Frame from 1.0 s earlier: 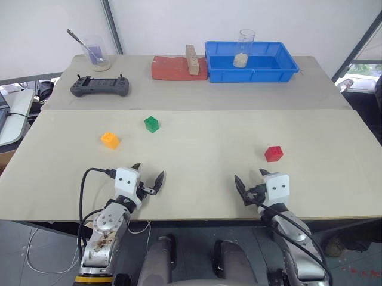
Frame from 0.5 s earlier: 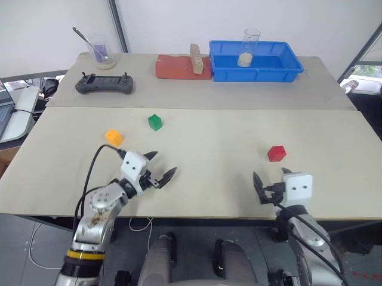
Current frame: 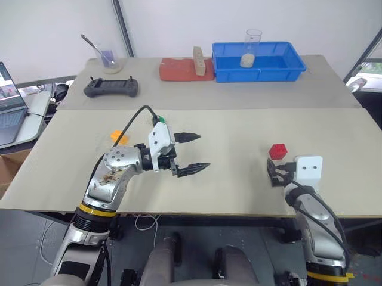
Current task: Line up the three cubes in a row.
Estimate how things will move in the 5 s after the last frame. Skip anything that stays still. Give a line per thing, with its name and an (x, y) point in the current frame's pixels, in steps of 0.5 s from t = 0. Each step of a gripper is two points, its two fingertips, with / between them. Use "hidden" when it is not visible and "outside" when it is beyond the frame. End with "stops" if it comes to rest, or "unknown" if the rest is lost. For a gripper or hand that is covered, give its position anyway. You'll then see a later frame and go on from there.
red cube: (278, 151) (278, 151) (270, 156) (257, 164) (251, 176) (257, 179) (256, 179) (258, 178) stops
green cube: (159, 123) (155, 123) (155, 123) (156, 123) (157, 123) (155, 123) (154, 123) (156, 120) (157, 117) (159, 117) (186, 121)
left gripper: (201, 136)/(211, 163) (200, 137)/(209, 164) (192, 145)/(202, 170) (181, 156)/(190, 181) (174, 165)/(183, 191) (186, 166)/(191, 195) (159, 132)/(179, 144) (151, 126)/(175, 132) (151, 120)/(172, 123) (152, 118)/(165, 120) (181, 120)/(189, 126)
right gripper: (268, 158)/(295, 160) (262, 153)/(290, 154) (256, 157)/(278, 154) (249, 168)/(261, 159) (246, 182)/(252, 169) (254, 195)/(255, 170) (231, 160)/(245, 136) (227, 142)/(251, 128) (224, 139)/(248, 123) (225, 140)/(249, 124) (235, 149)/(257, 128)

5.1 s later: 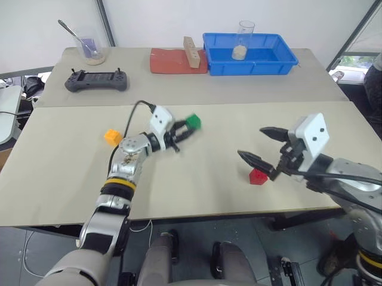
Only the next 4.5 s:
green cube: (193, 122) (223, 176) (226, 174) (226, 172) (230, 172) stops
orange cube: (113, 138) (116, 136) (113, 138) (109, 140) (113, 135) (110, 136) (112, 134) (141, 144) (171, 157) (202, 171)
left gripper: (188, 121)/(196, 128) (222, 170)/(222, 182) (216, 162)/(219, 179) (205, 151)/(211, 175) (110, 129)/(134, 137) (98, 126)/(123, 133) (106, 132)/(121, 136) (135, 139)/(146, 149) (164, 149)/(171, 166) (193, 159)/(196, 183)
right gripper: (237, 151)/(259, 129) (246, 192)/(259, 165) (242, 185)/(255, 159) (236, 178)/(250, 153) (211, 167)/(223, 141) (210, 167)/(223, 142) (210, 167)/(223, 141) (218, 171)/(231, 145) (227, 178)/(240, 151) (235, 185)/(248, 157)

